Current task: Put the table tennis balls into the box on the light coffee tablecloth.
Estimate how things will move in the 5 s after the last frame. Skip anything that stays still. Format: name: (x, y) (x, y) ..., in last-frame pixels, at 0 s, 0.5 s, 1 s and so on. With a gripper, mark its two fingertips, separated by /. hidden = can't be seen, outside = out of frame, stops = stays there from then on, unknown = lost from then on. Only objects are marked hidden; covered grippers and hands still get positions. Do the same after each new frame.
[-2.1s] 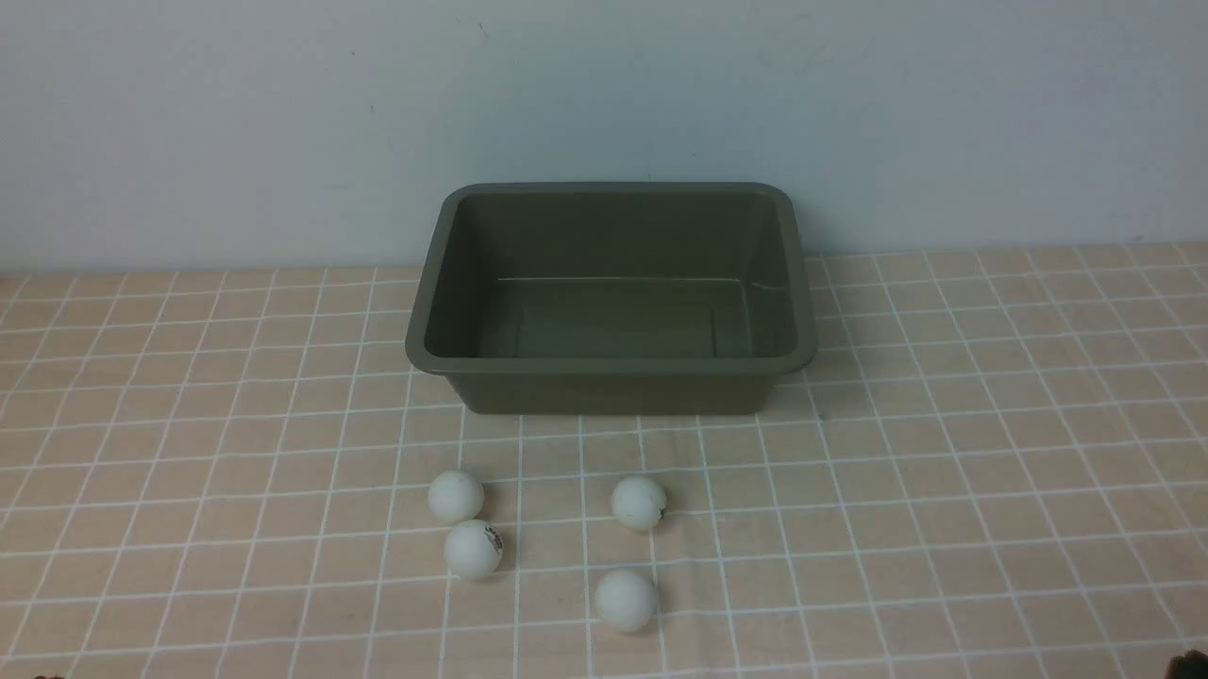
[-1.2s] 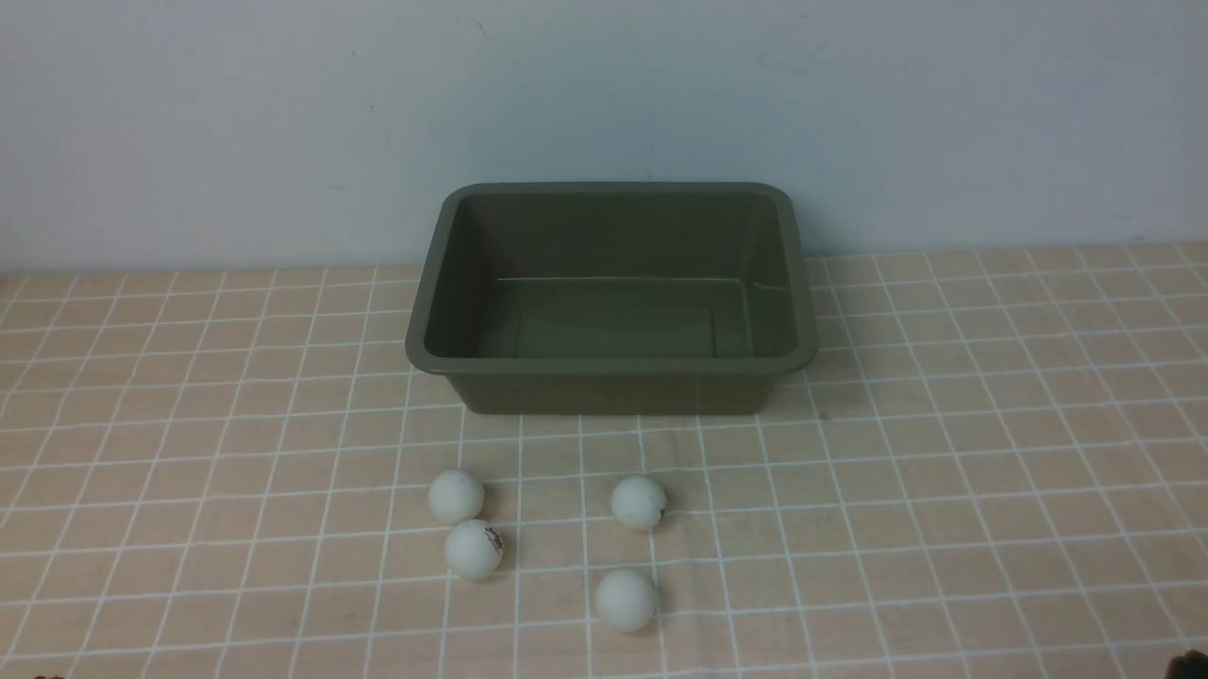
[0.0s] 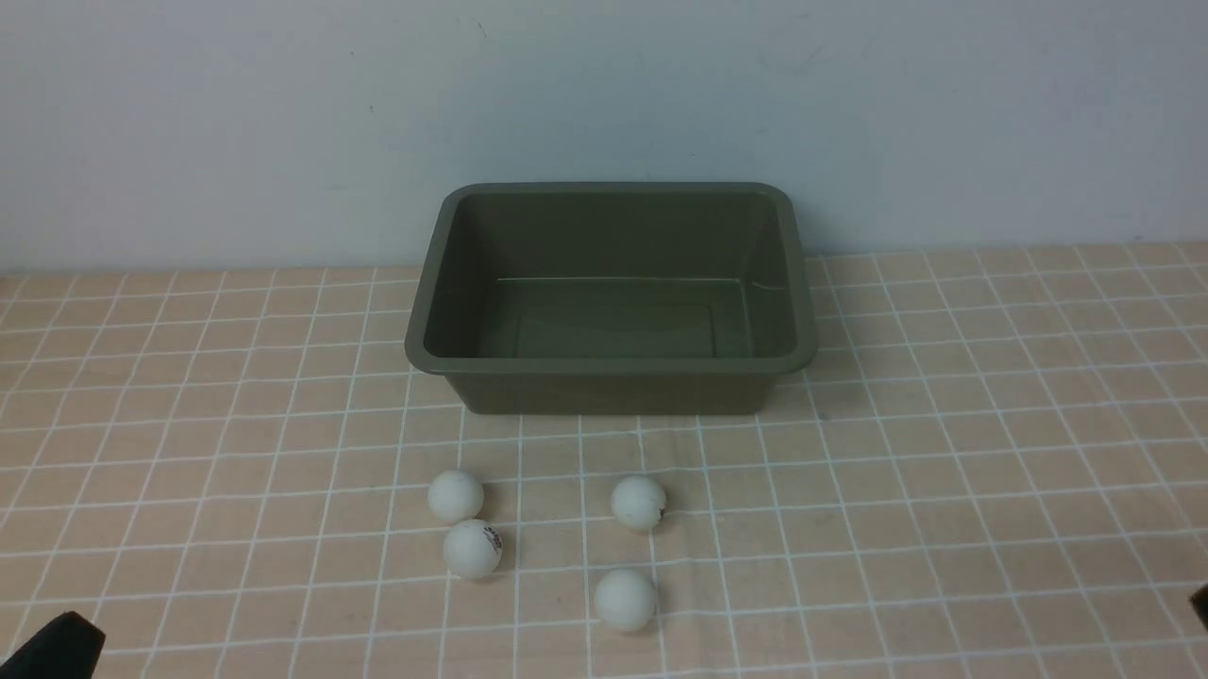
robot's left gripper: (83, 634)/(83, 634) (87, 611)/(87, 611) (72, 598)/(72, 594) (87, 625)/(111, 584) outside (164, 405)/(281, 471) (183, 651)/(285, 671) (56, 651)/(180, 656) outside outside outside
robot's right gripper: outside outside outside outside outside outside (1046, 495)/(1145, 480) (747, 612)/(817, 587) (629, 559)/(694, 526) (603, 607)/(666, 568) (593, 600)/(655, 564)

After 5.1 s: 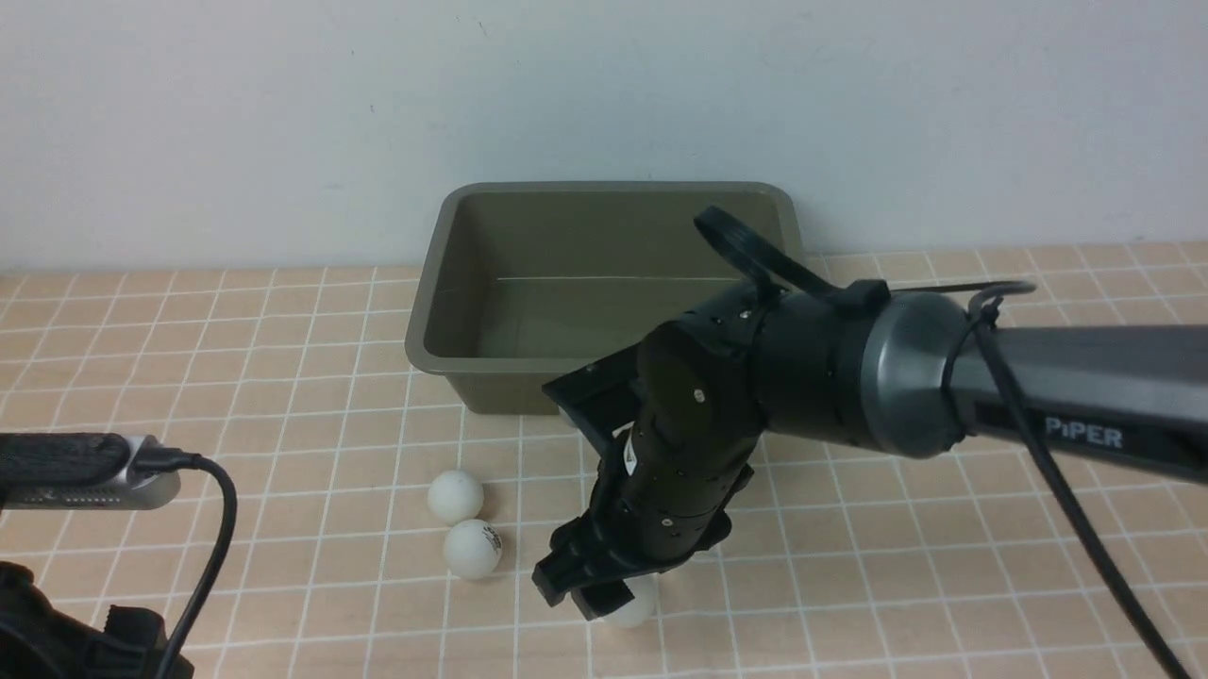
white table tennis ball: (627, 598) (607, 581) (578, 556) hidden (663, 318) (646, 338) hidden hidden hidden hidden hidden
robot's right gripper: (590, 598)/(651, 562) (598, 614)/(646, 585) (497, 431)/(546, 402) (637, 261)/(683, 246) (648, 307)/(701, 292) (609, 268)/(666, 262) (513, 309)/(575, 290) (628, 489)/(684, 459) (609, 496)/(661, 466) (609, 489)/(657, 457) (622, 519)/(663, 492)

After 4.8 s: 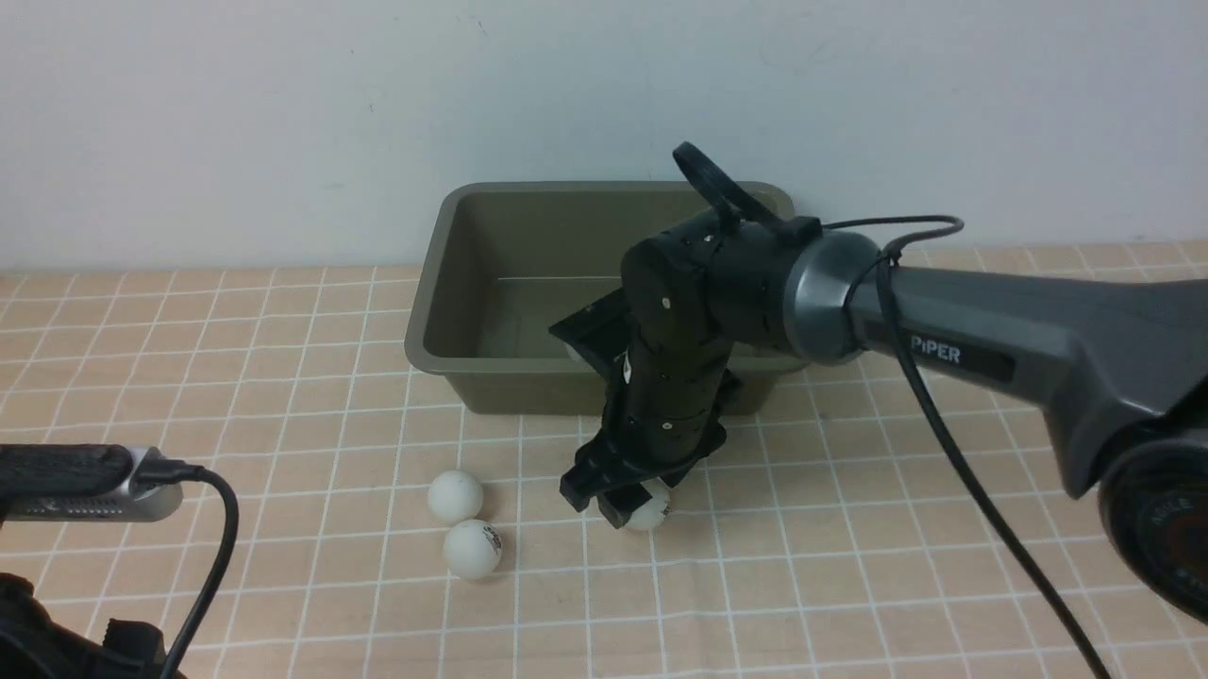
white table tennis ball: (644, 502) (604, 460) (610, 245) (613, 256) (615, 267) (611, 275) (596, 279) (576, 280) (566, 281) (576, 283) (589, 283)
white table tennis ball: (474, 549) (474, 549) (474, 549) (474, 549) (474, 549) (474, 549) hidden hidden hidden (413, 556) (395, 563)
robot's left gripper: outside outside outside outside (186, 650)/(292, 642) (385, 612)/(457, 621) (566, 587)/(631, 631) (417, 523)/(495, 540) (422, 551)/(496, 565) (407, 537)/(479, 554) (384, 527)/(455, 548)
robot's right gripper: (615, 512)/(663, 479) (578, 483)/(622, 460) (579, 259)/(625, 234) (655, 303)/(701, 285) (662, 275)/(717, 253) outside outside outside outside outside outside

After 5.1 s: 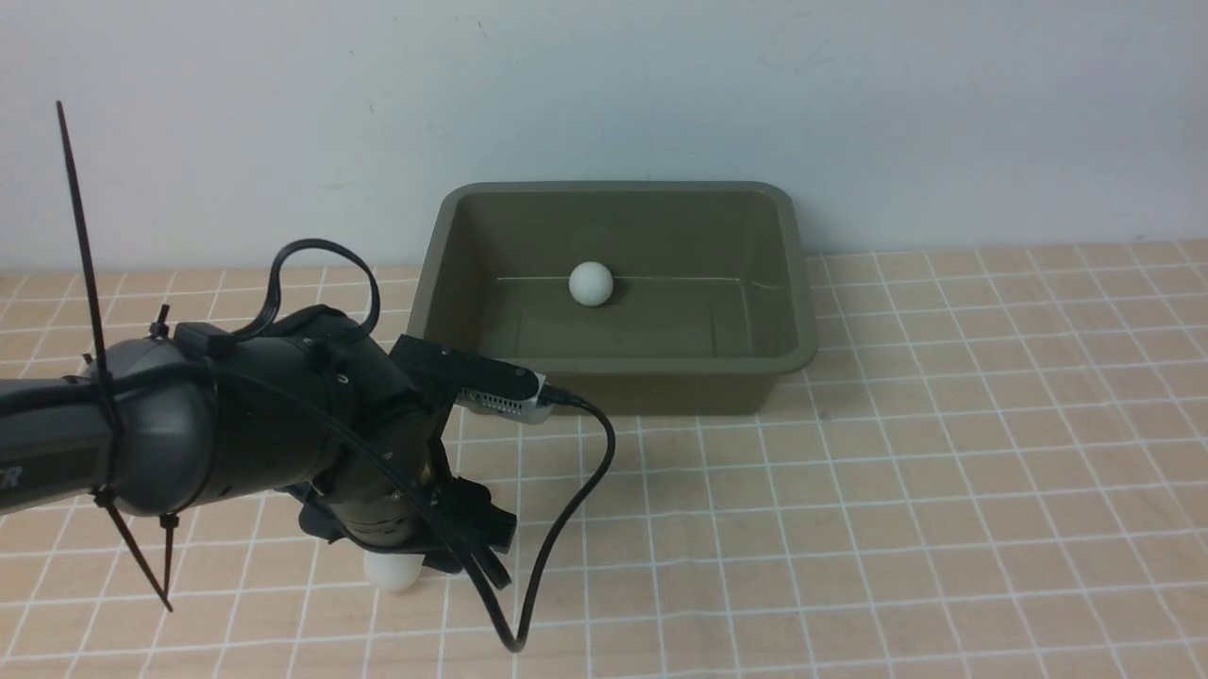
white table tennis ball: (393, 564) (376, 573) (322, 577) (253, 577) (201, 576) (201, 581) (215, 585) (215, 585) (259, 528) (380, 358) (489, 220)
robot's left gripper: (381, 528)/(453, 549) (357, 535)/(430, 557) (304, 559)/(380, 576) (281, 556)/(358, 570) (196, 509)/(279, 515) (66, 551)/(152, 534) (138, 579)/(213, 566) (159, 565)/(231, 553) (195, 581)/(258, 569) (218, 463)/(272, 452) (484, 229)/(531, 228)

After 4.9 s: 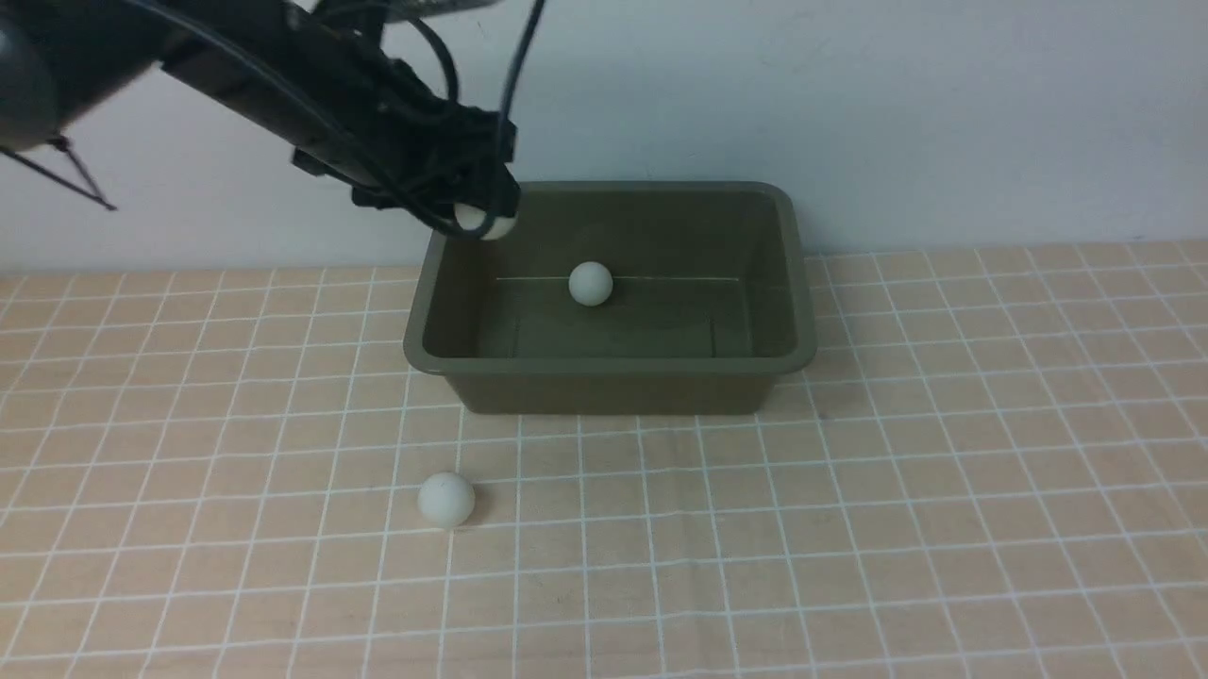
white table tennis ball: (485, 211) (517, 279) (535, 336) (555, 352) (582, 343) (610, 335) (626, 333) stops
white table tennis ball: (446, 496) (446, 496) (446, 496) (446, 496) (446, 496) (446, 496) (446, 496) (446, 496) (452, 435) (492, 297) (544, 251)
robot's left gripper: (459, 205)/(507, 203) (506, 297)/(547, 301) (510, 308)/(556, 316) (492, 222)/(550, 231) (367, 151)/(443, 164) (354, 433)/(421, 448) (414, 468)/(473, 482) (420, 495)/(477, 509) (420, 514)/(468, 527) (483, 177)/(532, 191) (534, 277)/(577, 282)
robot's right gripper: outside outside outside outside outside outside outside outside outside outside (1182, 36)/outside

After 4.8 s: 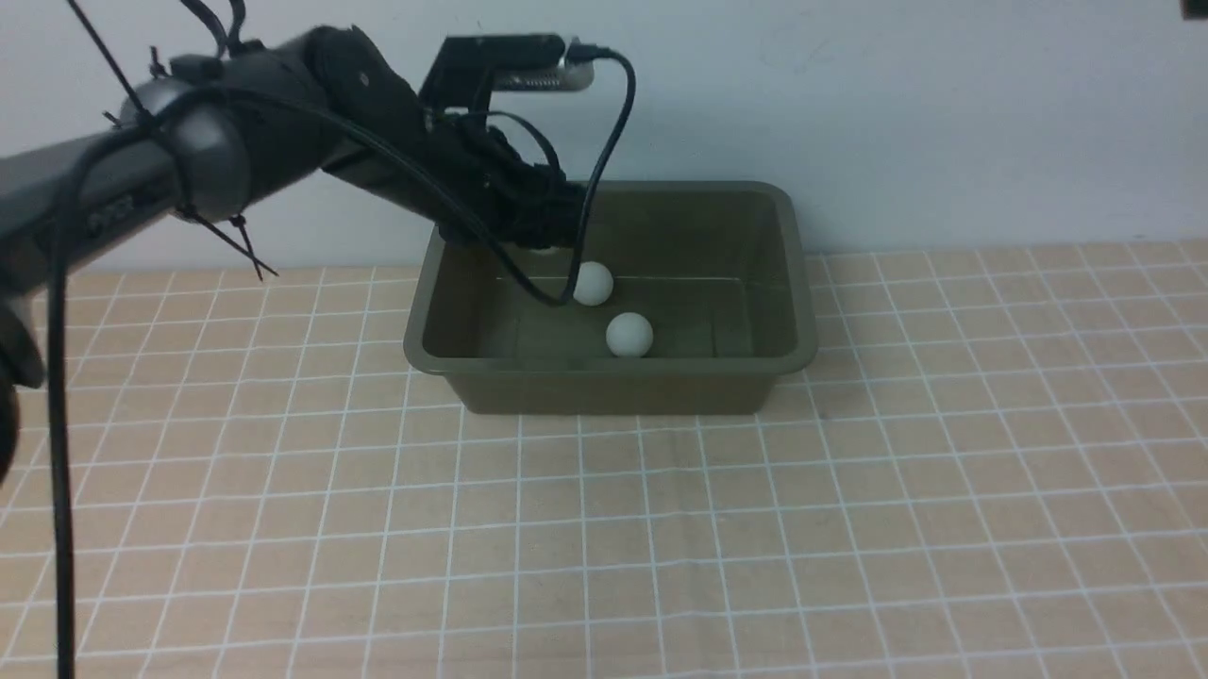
white table tennis ball: (540, 228) (549, 285) (582, 336) (599, 356) stops
robot's left gripper: (530, 229)/(576, 233) (534, 285)/(577, 290) (532, 280)/(586, 285) (513, 132)/(517, 133) (269, 112)/(269, 112) (210, 367)/(210, 367) (180, 460)/(180, 460) (177, 460)/(177, 460) (93, 603)/(93, 603) (91, 658)/(91, 658) (67, 666)/(67, 666)
robot's right gripper: outside (1181, 37)/outside (1193, 28)/outside outside outside outside outside outside outside outside outside

